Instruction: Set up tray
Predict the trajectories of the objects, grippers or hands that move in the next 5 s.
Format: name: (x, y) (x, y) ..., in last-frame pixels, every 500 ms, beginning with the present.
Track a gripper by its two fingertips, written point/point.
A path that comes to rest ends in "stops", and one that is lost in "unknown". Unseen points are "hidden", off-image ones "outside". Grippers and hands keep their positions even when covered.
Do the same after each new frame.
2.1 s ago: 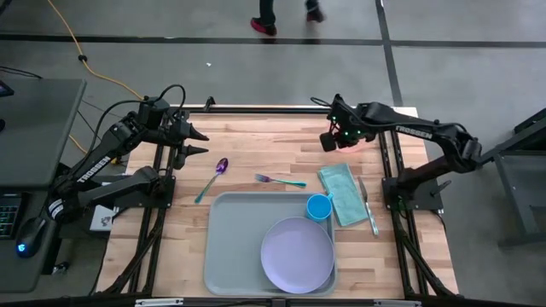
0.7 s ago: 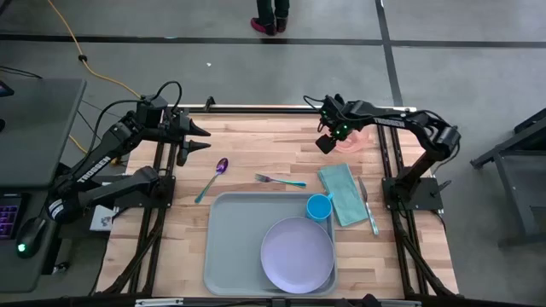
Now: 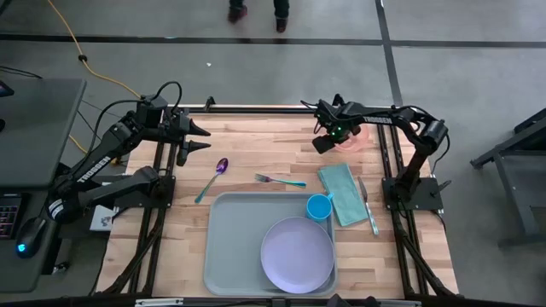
pink bowl: (351, 136) (347, 135) (334, 123) hidden (307, 204) (307, 230) (305, 246) (305, 252) (308, 251) (311, 250) (312, 250)
robot's right gripper: (328, 146)/(333, 143) (325, 142)/(325, 142) (313, 131)/(313, 131) (290, 159)/(290, 159) (297, 218)/(297, 218) (301, 265)/(301, 265) (288, 272)/(288, 272) (290, 277)/(290, 277) (291, 276)/(291, 276) (289, 277)/(294, 271) (298, 271)/(304, 263)

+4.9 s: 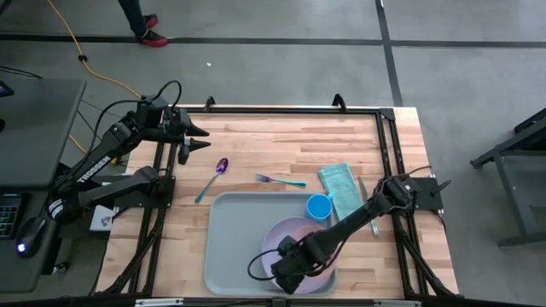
robot's right gripper: (296, 273)/(302, 266) (295, 251)/(300, 245) (296, 201)/(298, 198) (315, 161)/(315, 161) (342, 136)/(342, 136) (362, 156)/(362, 156) (352, 175)/(352, 175) (351, 173)/(355, 172) (344, 162)/(355, 162) (341, 165)/(351, 166) (337, 170)/(347, 170)

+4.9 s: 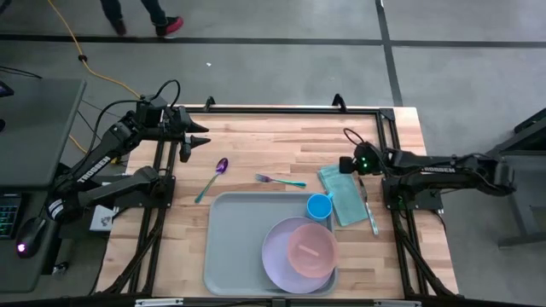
teal cloth napkin: (343, 194) (341, 198) (340, 204) (339, 203) (338, 198) (336, 171) (324, 137) (276, 151) (239, 173) (232, 205) (226, 233)
robot's left gripper: (208, 130)/(210, 141) (208, 130)/(210, 140) (208, 130)/(210, 140) (208, 130)/(210, 140) (208, 130)/(210, 140) (208, 130)/(210, 140) (208, 130)/(210, 140) (208, 130)/(210, 140) (210, 123)/(212, 133) (209, 119)/(212, 130) (210, 116)/(213, 127)
robot's right gripper: (339, 169)/(348, 169) (334, 176)/(343, 176) (332, 183)/(338, 183) (334, 183)/(336, 183) (333, 179)/(333, 179) (334, 153)/(334, 153) (328, 128)/(328, 128) (275, 144)/(275, 144) (242, 163)/(242, 163) (233, 193)/(233, 193) (229, 235)/(229, 235)

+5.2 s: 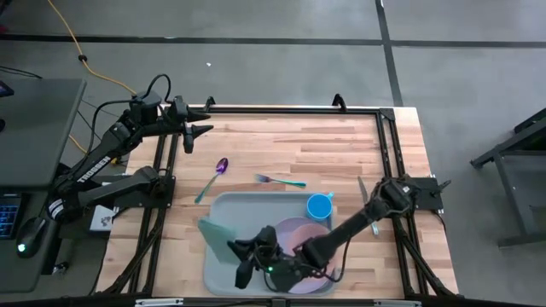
teal cloth napkin: (224, 243) (227, 268) (229, 271) (232, 258) (234, 256) (235, 254) (237, 254) (238, 255) stops
robot's right gripper: (228, 242)/(228, 242) (229, 266)/(229, 266) (224, 253)/(224, 253) (230, 245)/(230, 245) (233, 236)/(233, 236) (236, 233)/(236, 233) (240, 229)/(240, 229) (243, 235)/(243, 235) (245, 230)/(248, 228) (243, 224)/(251, 219) (242, 215)/(243, 214)

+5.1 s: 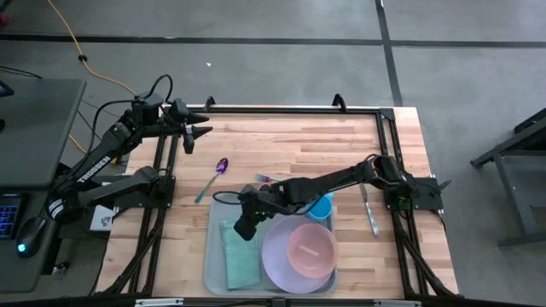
teal cloth napkin: (241, 253) (241, 253) (241, 253) (241, 253) (241, 253) (241, 253) (241, 252) (240, 241) stops
robot's left gripper: (209, 119)/(212, 129) (209, 120)/(212, 130) (210, 120)/(213, 130) (210, 120)/(213, 130) (210, 120)/(213, 130) (210, 120)/(213, 130) (210, 120)/(213, 130) (210, 120)/(213, 130) (210, 120)/(213, 130) (210, 122)/(213, 131) (210, 142)/(210, 152)
robot's right gripper: (241, 218)/(241, 218) (246, 233)/(246, 233) (236, 234)/(236, 234) (238, 231)/(238, 231) (241, 233)/(241, 233) (240, 229)/(240, 229) (243, 227)/(243, 227) (239, 214)/(239, 214) (238, 216)/(238, 216) (233, 215)/(233, 215) (244, 184)/(244, 184)

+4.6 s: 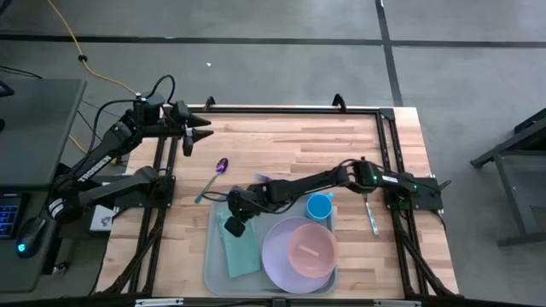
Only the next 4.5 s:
robot's left gripper: (210, 123)/(213, 133) (209, 151)/(208, 160) (203, 181)/(199, 191) (208, 200)/(204, 212) (199, 171)/(204, 181) (205, 170)/(210, 179) (217, 172)/(219, 182) (220, 175)/(221, 186) stops
robot's right gripper: (232, 214)/(232, 214) (251, 174)/(251, 174) (273, 156)/(273, 156) (284, 148)/(284, 148) (284, 154)/(284, 154) (309, 151)/(309, 151) (355, 164)/(355, 164) (367, 205)/(367, 205) (371, 217)/(371, 217) (365, 217)/(372, 217)

